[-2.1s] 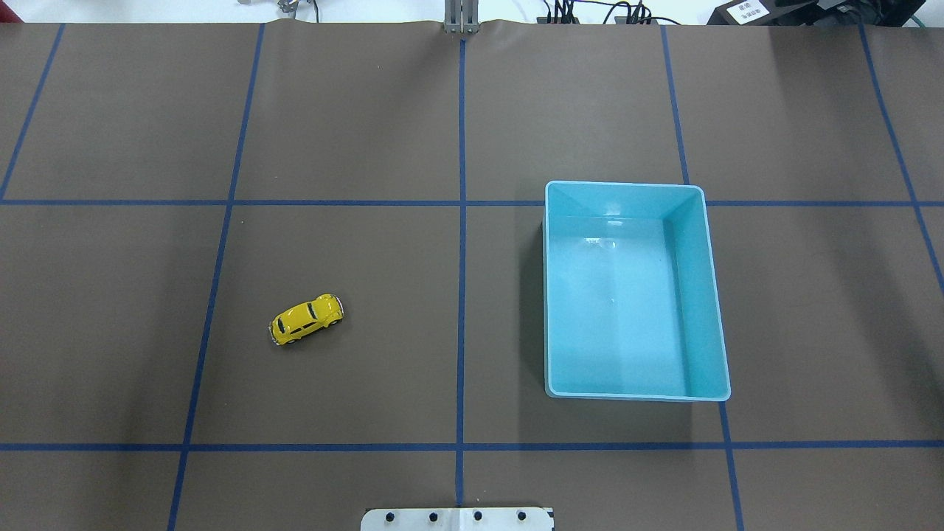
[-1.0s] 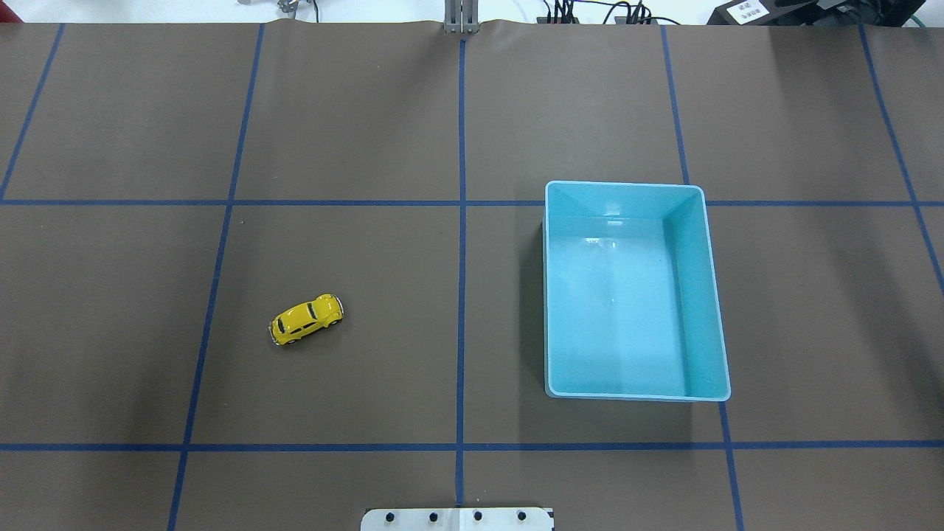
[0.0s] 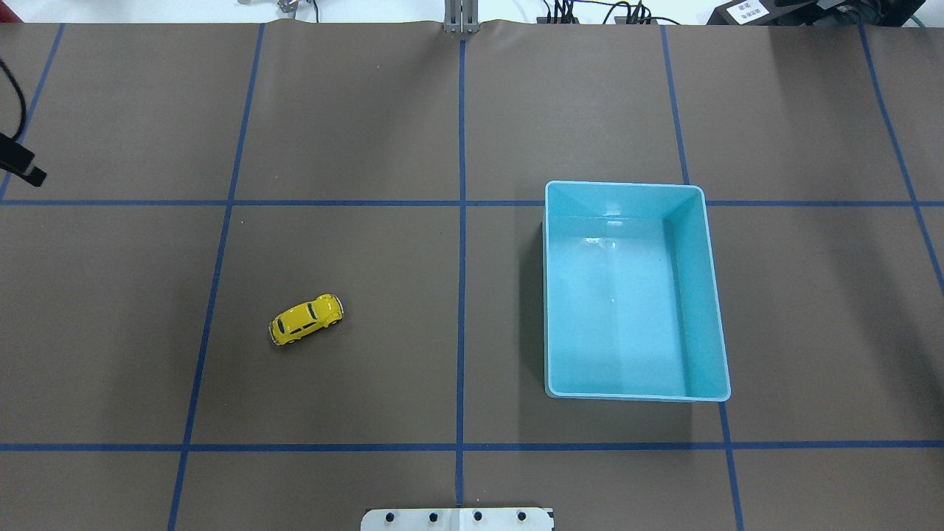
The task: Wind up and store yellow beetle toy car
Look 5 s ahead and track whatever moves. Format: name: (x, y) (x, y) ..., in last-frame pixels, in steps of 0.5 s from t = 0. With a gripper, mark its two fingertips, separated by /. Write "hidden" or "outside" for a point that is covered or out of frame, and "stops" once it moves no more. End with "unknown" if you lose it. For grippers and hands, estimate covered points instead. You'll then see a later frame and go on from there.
yellow beetle toy car: (307, 319) (307, 319) (307, 319) (307, 319) (307, 319) (307, 319) (307, 319) hidden (307, 319) (292, 296) (276, 273)
robot's left gripper: (1, 174)/(53, 185) (124, 177)/(170, 201) (167, 210)/(209, 240) (211, 242)/(242, 283) (254, 257)/(275, 305) (295, 282)/(314, 333) (312, 293)/(331, 342) (319, 292)/(336, 341) (325, 291)/(339, 339) (327, 303)/(335, 330) (319, 294)/(327, 321)

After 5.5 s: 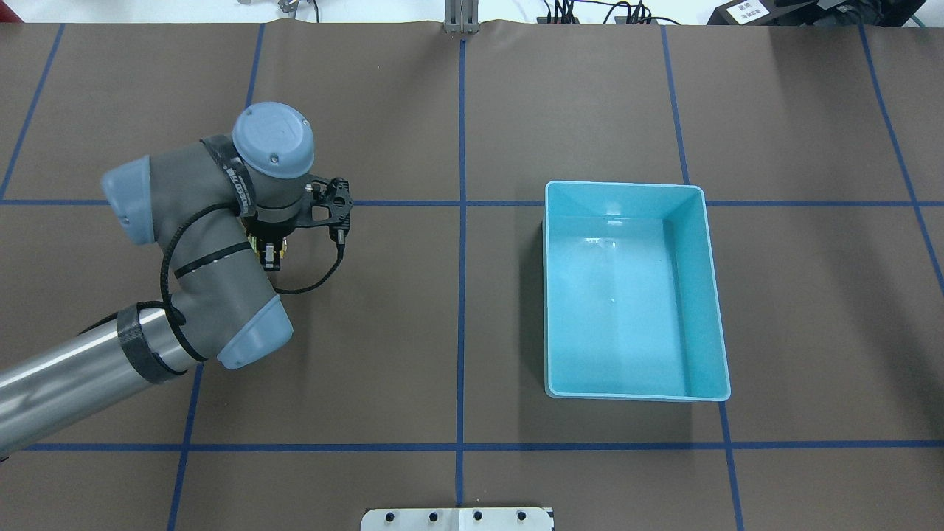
yellow beetle toy car: (260, 248) (253, 244) (248, 244) (243, 248) (237, 251) (239, 251) (240, 253) (239, 256) (236, 257) (230, 258) (216, 260)
robot's left gripper: (276, 237)/(276, 265) (268, 219)/(264, 247) (274, 235)/(270, 262) (271, 238)/(266, 265) (262, 242)/(256, 269) (267, 241)/(260, 268) (267, 242)/(260, 269) (267, 245)/(260, 272) (264, 247)/(257, 273) (259, 249)/(251, 275) (247, 251)/(240, 277)

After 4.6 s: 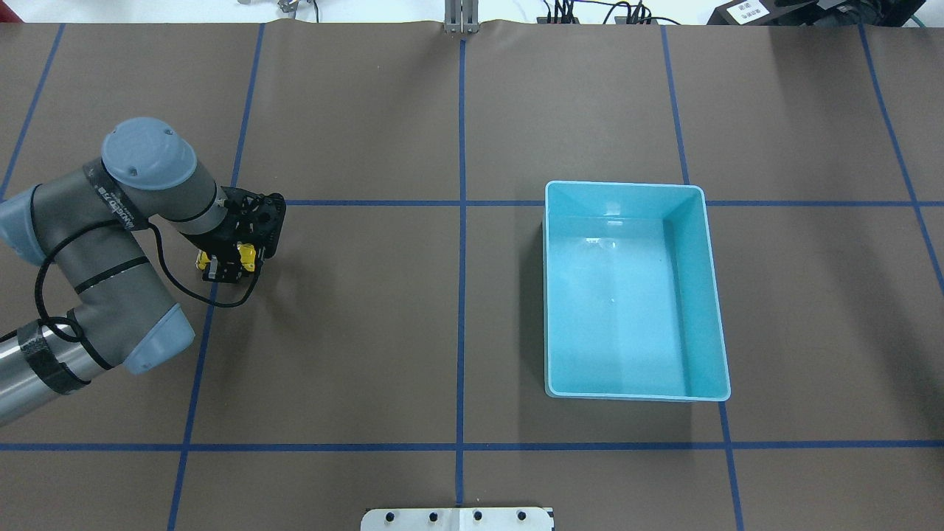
yellow beetle toy car: (229, 258) (214, 261) (204, 262) (195, 263) (186, 264) (175, 266) (165, 268) (158, 272) (152, 275) (149, 278) (160, 282)
robot's left gripper: (257, 248)/(250, 275) (245, 251)/(238, 278) (235, 251)/(228, 278) (223, 252)/(216, 279) (214, 253)/(206, 280) (203, 254)/(196, 281) (194, 257)/(186, 284) (189, 261)/(180, 287) (180, 267)/(171, 294) (175, 272)/(166, 298) (175, 270)/(165, 301)

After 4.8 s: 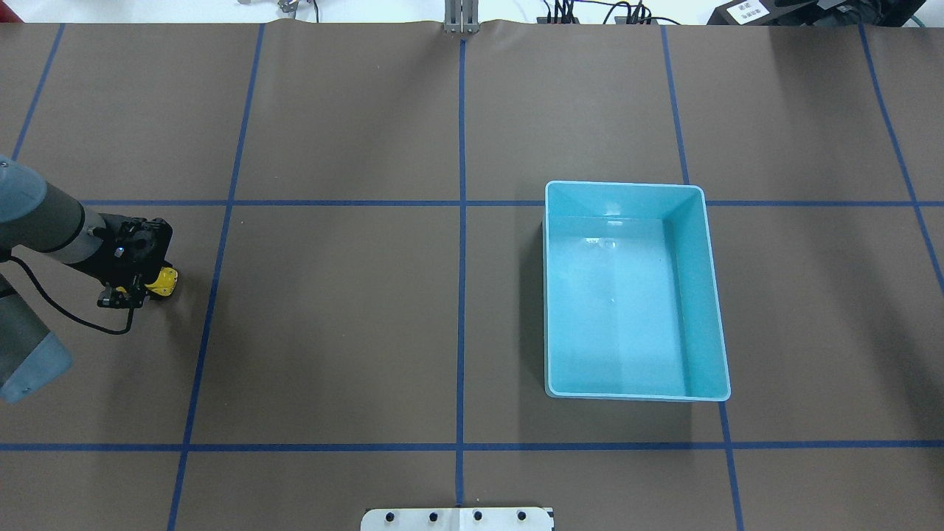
yellow beetle toy car: (146, 280) (223, 289) (437, 315) (484, 331) stops
robot's left gripper: (175, 272)/(166, 299) (176, 259)/(159, 308) (176, 259)/(159, 308) (172, 255)/(156, 305) (127, 225)/(119, 274) (56, 167)/(82, 205) outside outside outside stops
robot's right gripper: outside outside outside outside outside outside (787, 121)/(855, 117) (644, 160)/(705, 141) (564, 278)/(594, 220) (514, 340)/(519, 275) (486, 361)/(484, 301)

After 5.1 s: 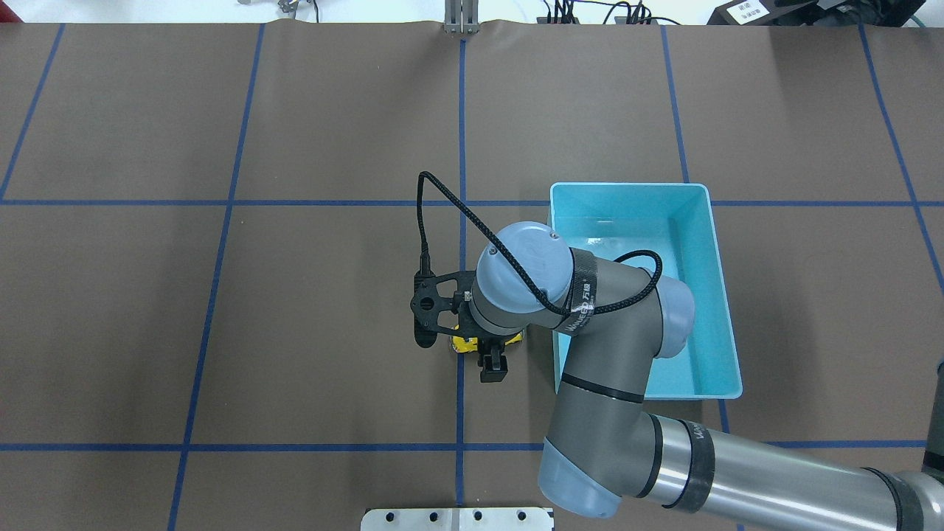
yellow beetle toy car: (487, 332) (487, 332) (487, 332) (486, 331) (481, 329) (469, 308) (507, 231) (630, 176) (632, 220) (634, 265) (631, 289)
robot's right gripper: (485, 362)/(482, 303) (489, 359)/(481, 302) (492, 355)/(485, 299) (486, 349)/(479, 295) (483, 348)/(479, 317) (454, 340)/(450, 309) (499, 240)/(497, 208) (629, 198)/(624, 169) (641, 253)/(637, 225) (632, 291)/(627, 264) (630, 309)/(625, 282)

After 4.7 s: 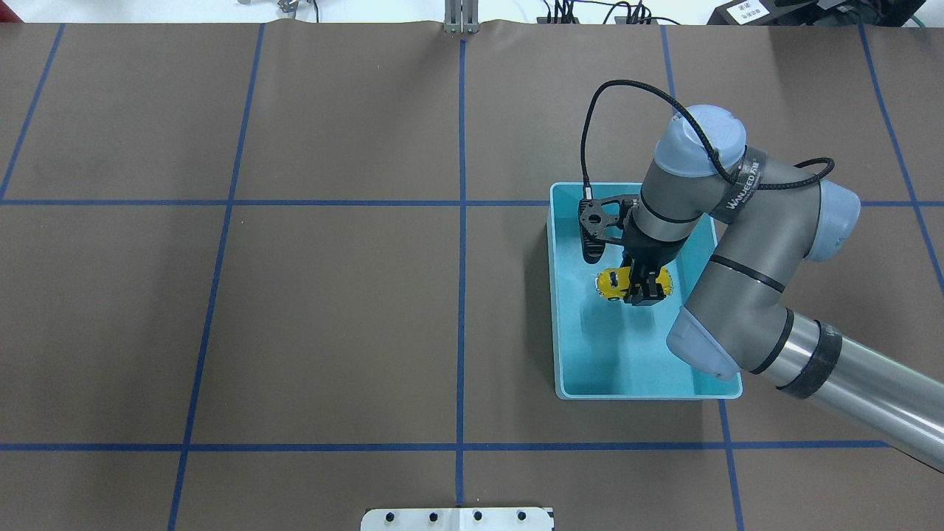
robot's right gripper: (630, 301)/(625, 274) (632, 313)/(626, 279) (636, 288)/(631, 236) (681, 168)/(716, 121) (857, 125)/(916, 107) outside outside outside outside stops

